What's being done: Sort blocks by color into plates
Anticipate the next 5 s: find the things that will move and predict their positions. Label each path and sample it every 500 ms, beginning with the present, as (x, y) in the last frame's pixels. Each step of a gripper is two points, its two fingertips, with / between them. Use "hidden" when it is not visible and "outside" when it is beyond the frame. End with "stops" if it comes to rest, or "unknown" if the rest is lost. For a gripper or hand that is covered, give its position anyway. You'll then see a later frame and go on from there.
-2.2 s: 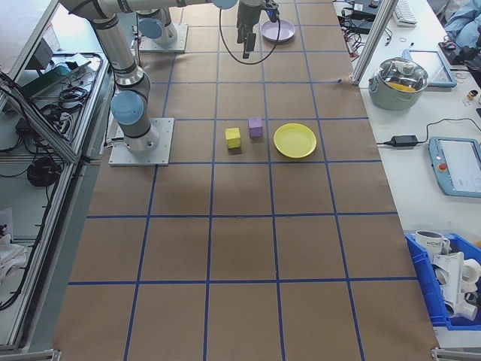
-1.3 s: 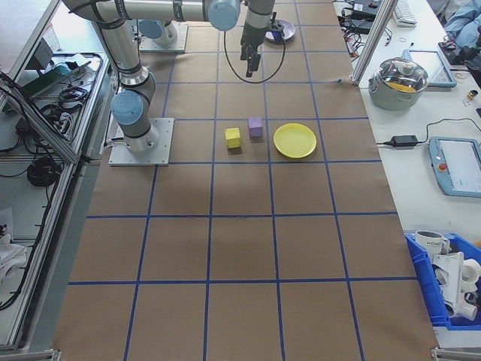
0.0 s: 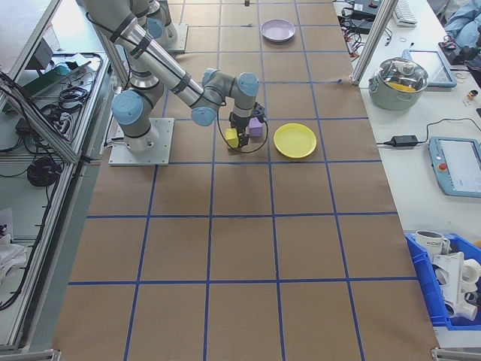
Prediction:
yellow block: (233, 138) (254, 135) (275, 133) (289, 133) (293, 135) stops
purple block: (256, 127) (256, 127) (256, 127) (256, 127) (256, 127) (256, 127) (256, 127) (256, 127) (256, 127) (255, 126) (254, 110)
robot's right gripper: (235, 138)/(238, 145) (235, 135)/(238, 143) (271, 129)/(276, 139) (291, 127)/(298, 141) (290, 129)/(300, 144) (281, 116)/(289, 132) (262, 115)/(265, 130) (255, 119)/(257, 134) (260, 118)/(263, 133) (259, 116)/(262, 130) (254, 128)/(254, 129)

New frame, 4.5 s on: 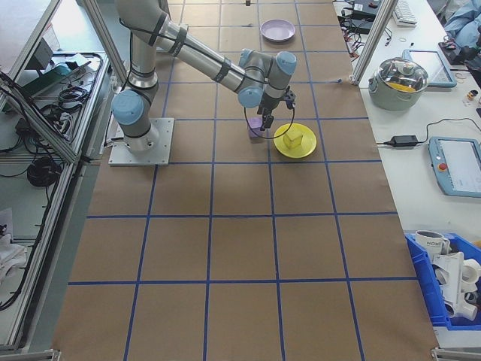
purple block: (256, 127) (254, 111) (252, 95) (249, 79) (241, 66) stops
robot's left gripper: outside/(249, 6) outside/(249, 6) outside/(248, 6) outside/(248, 6) outside/(248, 5) outside/(248, 5) outside/(250, 8) (245, 15)/(252, 24) (243, 43)/(251, 52) (240, 53)/(246, 64) (241, 65)/(243, 70)
robot's right gripper: (259, 116)/(262, 130) (253, 129)/(254, 129) (255, 112)/(255, 113) (248, 78)/(248, 78) (239, 59)/(242, 69) (239, 59)/(243, 71) (247, 59)/(250, 72) (250, 64)/(252, 79) (244, 62)/(244, 78) (243, 54)/(242, 70) (239, 53)/(238, 69)

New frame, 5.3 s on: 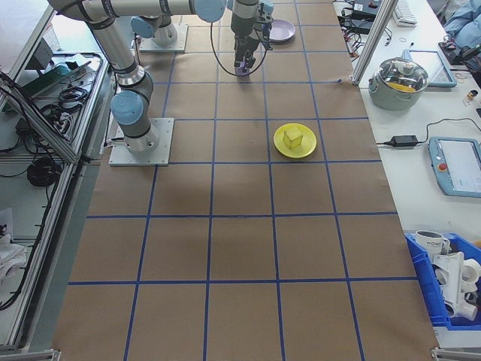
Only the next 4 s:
purple block: (241, 68) (246, 58) (256, 46) (268, 33) (280, 20) (281, 24) (280, 31) stops
robot's left gripper: (242, 70)/(242, 70) (245, 62)/(245, 62) (257, 33)/(257, 33) (270, 15)/(270, 15) (281, 14)/(282, 17) (281, 17)/(283, 25) (279, 8)/(281, 16) outside outside

